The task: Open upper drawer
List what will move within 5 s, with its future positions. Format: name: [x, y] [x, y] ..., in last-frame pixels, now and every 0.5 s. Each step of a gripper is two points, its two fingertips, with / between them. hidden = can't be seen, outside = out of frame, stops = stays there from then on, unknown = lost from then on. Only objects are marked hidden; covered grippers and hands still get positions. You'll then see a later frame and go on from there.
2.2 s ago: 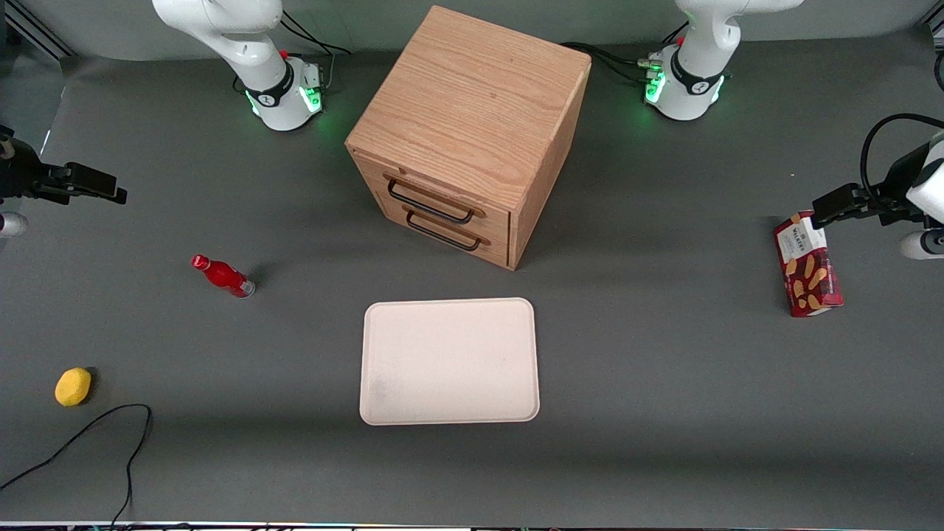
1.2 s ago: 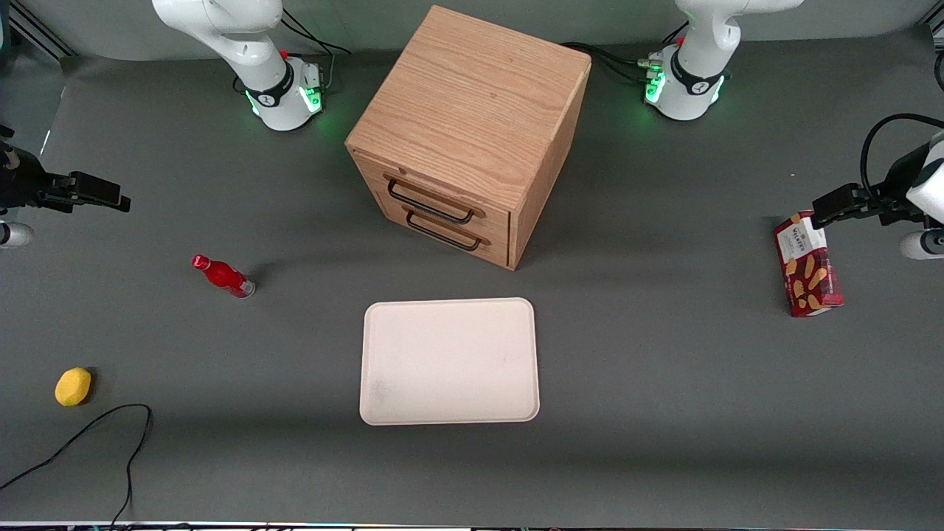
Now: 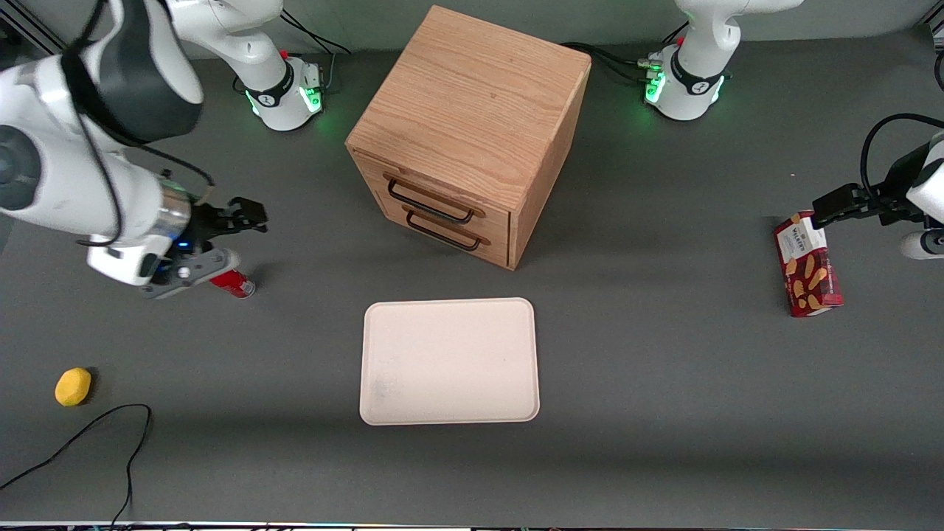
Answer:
wooden upper drawer with black handle: [462, 143] [462, 143] [462, 143] [462, 143] [462, 143] [462, 143] [462, 143] [462, 143] [459, 148] [452, 160] [447, 171]
gripper: [214, 249]/[263, 228] [296, 254]/[334, 221] [356, 249]/[387, 211] [385, 244]/[413, 205] [399, 237]/[425, 197] [398, 244]/[422, 203] [401, 237]/[424, 197] [404, 244]/[428, 204] [404, 250]/[427, 211] [394, 263]/[418, 224] [386, 277]/[411, 239]

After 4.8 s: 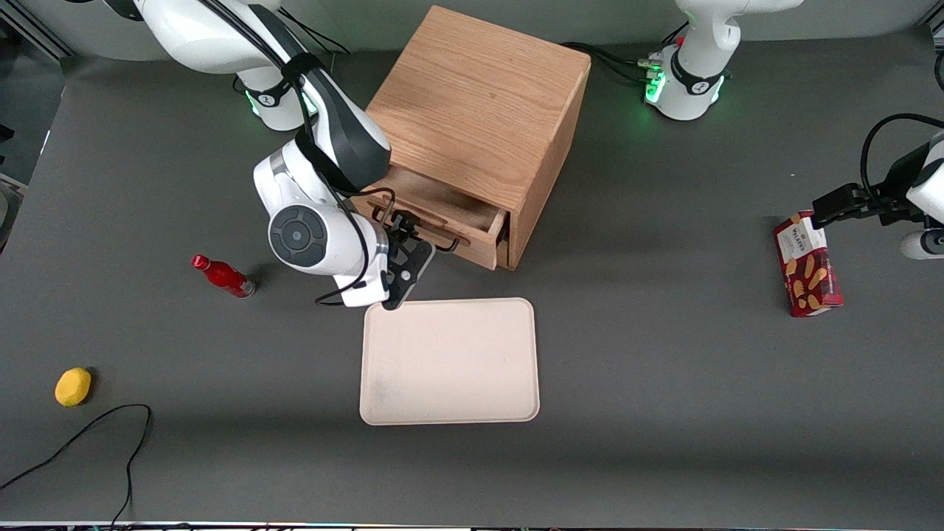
wooden upper drawer with black handle: [448, 168] [444, 177] [439, 185] [435, 193] [432, 199] [429, 205] [422, 218] [416, 231] [414, 236] [411, 241] [407, 247]
gripper: [389, 272]/[413, 233] [382, 281]/[407, 244] [370, 290]/[396, 252] [364, 296]/[391, 257] [362, 308]/[390, 270] [362, 315]/[390, 277] [352, 326]/[380, 288] [340, 340]/[369, 302] [338, 347]/[368, 309] [334, 355]/[365, 318] [330, 365]/[361, 327]

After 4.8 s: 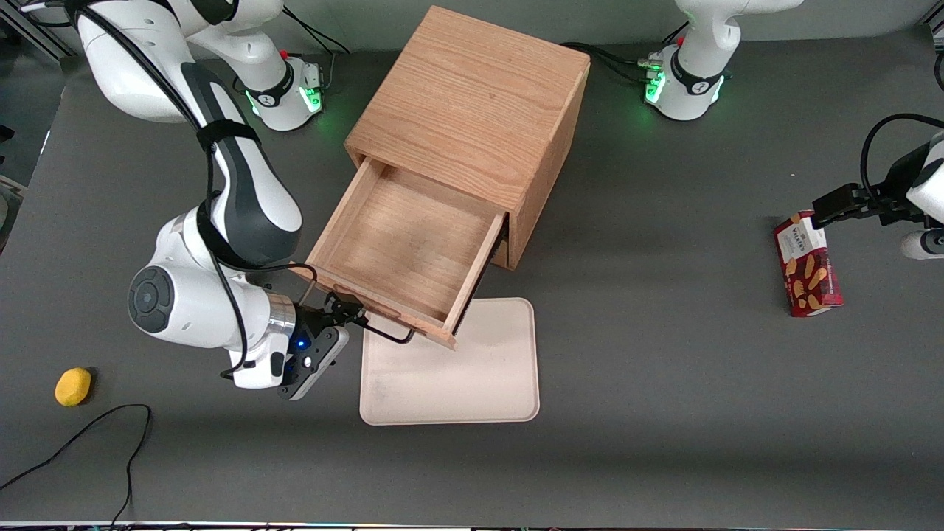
gripper: [333, 360]/[364, 322] [328, 372]/[359, 333] [324, 377]/[354, 338] [322, 379]/[352, 338] [312, 381]/[344, 340] [270, 364]/[306, 326] [178, 325]/[223, 297] [115, 272]/[165, 260] [89, 239]/[134, 248] [55, 225]/[102, 235] [76, 206]/[123, 211]

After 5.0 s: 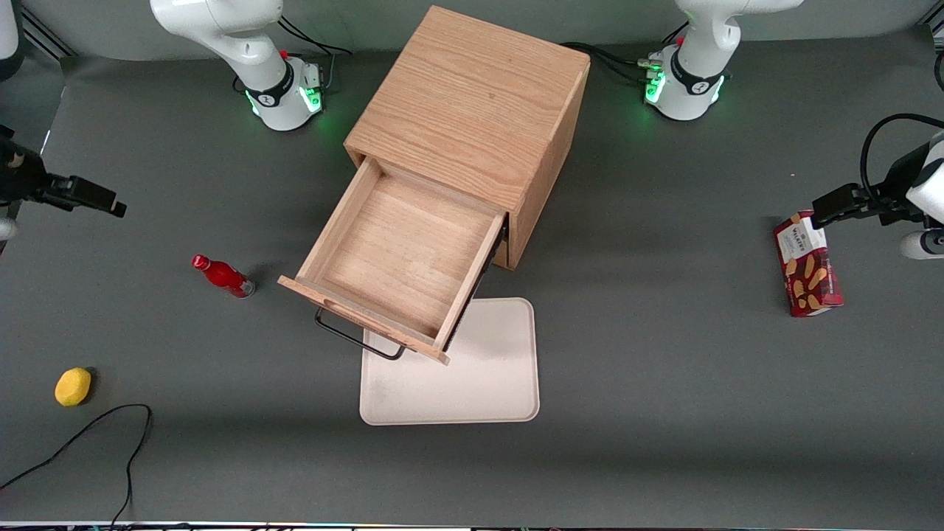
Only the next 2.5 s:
gripper: [75, 207]/[122, 213] [90, 191]/[139, 194] [70, 217]/[120, 218] [65, 223]/[115, 225] [61, 218]/[114, 217] [77, 220]/[130, 218]

